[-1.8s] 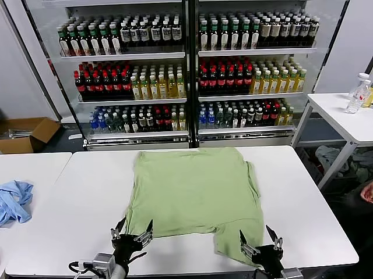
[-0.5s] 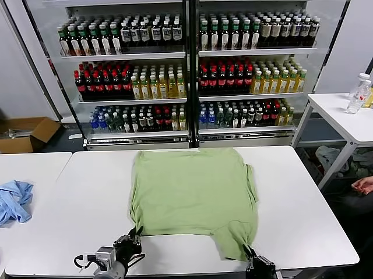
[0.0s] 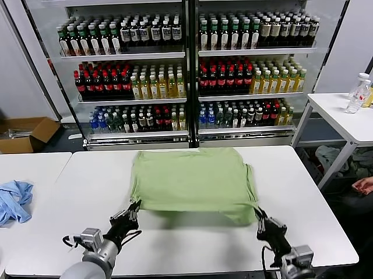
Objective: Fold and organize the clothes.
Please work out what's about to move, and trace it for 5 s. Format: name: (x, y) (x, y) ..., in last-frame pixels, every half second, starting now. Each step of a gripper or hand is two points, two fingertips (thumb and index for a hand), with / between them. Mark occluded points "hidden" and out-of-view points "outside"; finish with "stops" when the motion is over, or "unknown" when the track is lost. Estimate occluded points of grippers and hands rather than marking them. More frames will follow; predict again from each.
light green polo shirt: (194, 184) (192, 177) (192, 177) (192, 177) (192, 178) (195, 188) (200, 202) (200, 208) stops
robot's left gripper: (140, 198)/(141, 198) (143, 187)/(144, 188) (139, 187)/(150, 188) (130, 196)/(150, 196) (141, 200)/(147, 200) (143, 210)/(144, 210) (140, 234)/(144, 234) (120, 216)/(139, 220) (119, 190)/(141, 192) (130, 178)/(150, 180) (134, 181)/(146, 182)
robot's right gripper: (253, 192)/(251, 193) (242, 172)/(239, 174) (251, 178)/(236, 183) (256, 189)/(237, 194) (248, 197)/(242, 198) (255, 216)/(253, 217) (272, 218)/(261, 221) (278, 190)/(254, 194) (247, 162)/(227, 165) (238, 159)/(221, 162) (233, 166)/(224, 167)

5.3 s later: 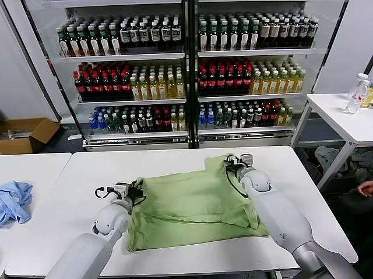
light green polo shirt: (198, 206) (198, 206) (200, 208) (202, 212) (201, 215) (201, 217) (184, 215) (140, 209) (141, 209) (153, 210) (159, 212)
human hand: (358, 188)/(363, 195) outside (366, 198)/(370, 204) (363, 196)/(368, 202) (363, 196)/(368, 203) (363, 196)/(368, 203) (366, 198)/(370, 204) outside outside outside (366, 171)/(371, 177)
robot's left gripper: (138, 185)/(142, 185) (144, 180)/(145, 180) (143, 180)/(144, 180) (142, 200)/(143, 200) (131, 206)/(145, 208) (135, 219)/(150, 220) (132, 218)/(134, 218) (75, 189)/(77, 188) (119, 177)/(120, 177) (166, 186)/(168, 186) (160, 194)/(173, 192)
robot's right gripper: (229, 167)/(226, 168) (230, 155)/(229, 156) (247, 164)/(246, 165) (256, 192)/(254, 192) (264, 201)/(249, 204) (269, 204)/(246, 209) (270, 200)/(247, 205) (268, 195)/(245, 201) (267, 191)/(244, 197) stops

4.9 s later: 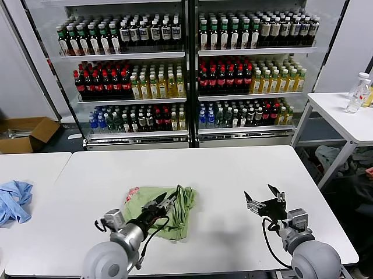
light green polo shirt: (159, 212) (159, 212) (159, 212) (162, 212) (156, 210) (85, 189) (105, 187) (152, 192) (158, 194) (161, 194) (163, 194)
robot's left gripper: (166, 193)/(178, 192) (122, 196)/(142, 192) (126, 205)/(143, 199) (138, 201)/(143, 198) (132, 195)/(132, 194) (69, 167)/(70, 166) (125, 176)/(126, 176) (181, 183)/(185, 182) (166, 178)/(183, 178) (117, 183)/(140, 181) (101, 188)/(127, 185)
robot's right gripper: (268, 188)/(245, 194) (266, 190)/(243, 196) (268, 191)/(245, 196) (271, 191)/(247, 196) (270, 190)/(246, 196) (263, 186)/(240, 190) (262, 185)/(238, 189) (264, 183)/(240, 187) (227, 181)/(205, 185) (197, 189)/(177, 192) (192, 189)/(183, 190)

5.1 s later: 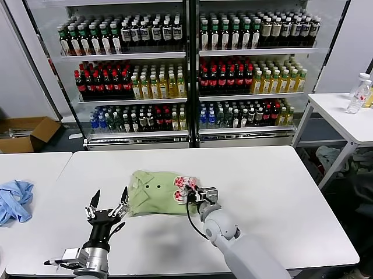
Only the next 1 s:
light green polo shirt: (164, 194) (187, 187) (197, 185)
robot's left gripper: (101, 189)/(126, 186) (104, 191)/(130, 189) (110, 189)/(137, 189)
robot's right gripper: (193, 188)/(186, 189) (217, 175)/(215, 175) (245, 167)/(231, 171)

